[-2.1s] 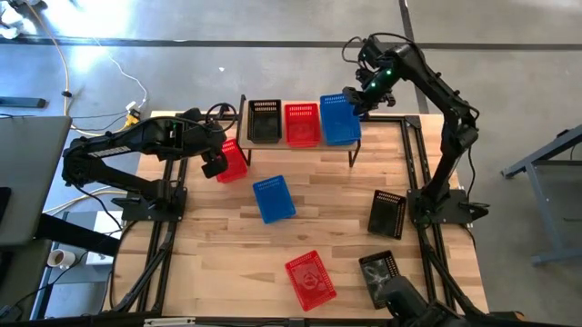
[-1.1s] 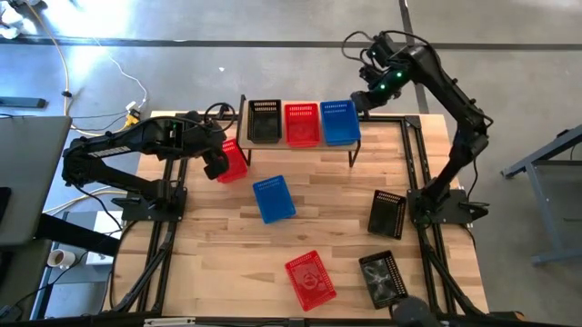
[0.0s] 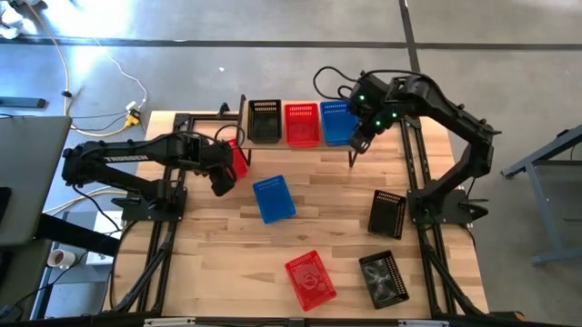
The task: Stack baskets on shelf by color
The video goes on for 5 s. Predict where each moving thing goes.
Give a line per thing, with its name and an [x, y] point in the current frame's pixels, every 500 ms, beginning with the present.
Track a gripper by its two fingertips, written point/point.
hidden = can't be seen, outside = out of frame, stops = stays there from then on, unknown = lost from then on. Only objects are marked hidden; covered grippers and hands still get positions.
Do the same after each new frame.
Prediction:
red plastic basket: [228, 161] [228, 161] [228, 161] [228, 161] [228, 161] [228, 161] [226, 164] [225, 170] [230, 171] [238, 167] [245, 162]
robot's left gripper: [221, 166]/[225, 172] [222, 176]/[225, 182] [223, 181]/[225, 187] [230, 179]/[232, 185] [231, 175]/[233, 181] [228, 174]/[230, 180] [228, 181]/[228, 181] [222, 190]/[222, 190] [231, 191]/[231, 191] [231, 194]/[231, 194] [232, 183]/[232, 183]
robot's right gripper: [355, 137]/[358, 133] [353, 141]/[357, 137] [353, 142]/[356, 138] [350, 141]/[354, 137] [351, 141]/[354, 137] [350, 142]/[354, 138] [350, 142]/[354, 138] [342, 143]/[345, 140] [325, 158]/[328, 153] [311, 165]/[315, 160] [294, 167]/[302, 161]

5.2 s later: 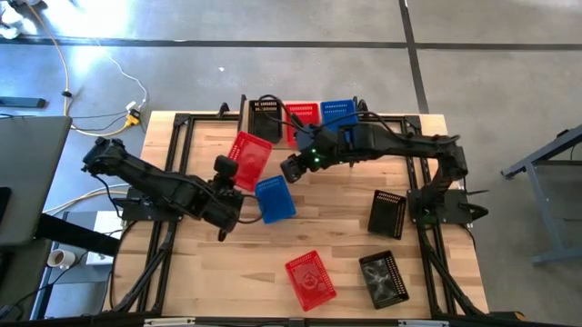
red plastic basket: [248, 161] [250, 154] [252, 148] [254, 143] [253, 142] [253, 145] [254, 147] [258, 140] [267, 130] [283, 114] [296, 100]
robot's left gripper: [234, 181]/[234, 181] [236, 172]/[236, 172] [237, 166]/[237, 166] [239, 159]/[239, 159] [241, 159]/[241, 159] [241, 164]/[241, 165] [242, 171]/[240, 175] [244, 168]/[241, 177] [241, 163]/[240, 172] [240, 151]/[241, 162] [232, 138]/[235, 149]
robot's right gripper: [285, 166]/[293, 161] [269, 164]/[277, 161] [267, 155]/[276, 152] [269, 148]/[274, 147] [269, 144]/[270, 144] [267, 149]/[267, 149] [269, 146]/[269, 146] [273, 139]/[273, 139] [281, 129]/[281, 129] [301, 111]/[301, 111] [311, 97]/[311, 97]

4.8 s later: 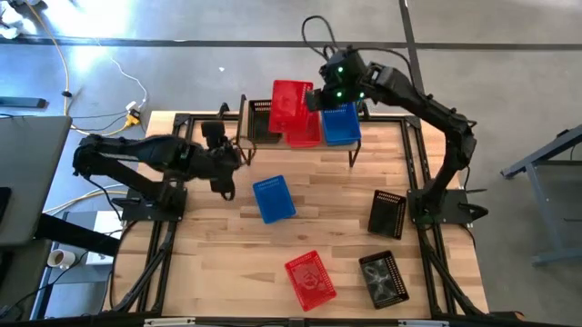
red plastic basket: [291, 106] [302, 91] [309, 88] [310, 98] [306, 109] [306, 115] [306, 120] [305, 123] stops
robot's left gripper: [235, 144]/[237, 156] [229, 133]/[233, 144] [225, 127]/[230, 137] stops
robot's right gripper: [306, 104]/[306, 104] [317, 91]/[317, 91] [327, 83]/[327, 83] [326, 102]/[326, 102] [323, 109]/[323, 109] [321, 115]/[321, 115] [319, 117]/[319, 117] [317, 115]/[319, 115] [319, 110]/[322, 110] [314, 145]/[316, 141] [308, 153]/[309, 148]

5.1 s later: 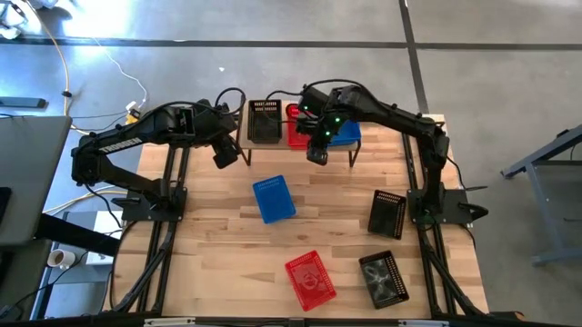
robot's left gripper: [225, 128]/[231, 138] [226, 128]/[231, 138] [226, 128]/[231, 138] [226, 129]/[231, 139] [229, 144]/[233, 153] [229, 156]/[232, 165] [234, 168]/[236, 178] [236, 173]/[238, 183] stops
robot's right gripper: [308, 155]/[309, 150] [307, 155]/[308, 150] [306, 146]/[307, 141] [308, 147]/[309, 142] [315, 151]/[317, 146] [327, 174]/[330, 169] [348, 202]/[351, 197] [367, 221]/[370, 216] [378, 239]/[380, 233] [380, 239]/[382, 233] [384, 239]/[386, 234]

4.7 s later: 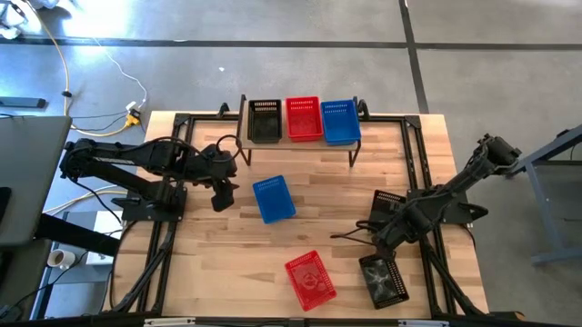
black plastic basket: [387, 214] [388, 216] [382, 218] [360, 214] [326, 201] [300, 191] [290, 187] stops
robot's left gripper: [236, 177]/[238, 186] [236, 176]/[239, 186] [244, 174]/[248, 183] [250, 169]/[254, 177] [250, 168]/[255, 176] [251, 170]/[257, 175] [252, 172]/[259, 175] [258, 181]/[266, 184] [264, 181]/[272, 184] [265, 180]/[273, 183] [270, 181]/[273, 182]
robot's right gripper: [381, 239]/[383, 233] [384, 239]/[385, 237] [379, 240]/[379, 240] [353, 234]/[353, 234] [324, 226]/[324, 226] [303, 213]/[303, 213] [299, 207]/[299, 207] [298, 204]/[298, 204] stops

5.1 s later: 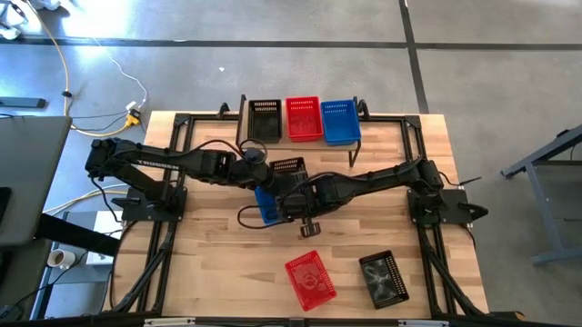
black plastic basket: [291, 182] [293, 180] [289, 183] [277, 188] [271, 172] [260, 140] [258, 122] [257, 107] [259, 108] [262, 111] [264, 115]
robot's left gripper: [272, 181]/[274, 181] [273, 181]/[273, 181] [272, 181]/[272, 181] [267, 178]/[267, 178] [259, 166]/[259, 166] [242, 128]/[242, 128] [236, 106]/[236, 106] [242, 103]/[242, 103] [246, 99]/[246, 99] [246, 106]/[246, 106] [249, 109]/[249, 109]
robot's right gripper: [295, 203]/[295, 203] [294, 203]/[294, 203] [298, 209]/[297, 200] [307, 210]/[308, 200] [314, 208]/[316, 198] [312, 189]/[315, 180] [318, 159]/[323, 150] [333, 133]/[338, 124] [338, 127]/[342, 118] stops

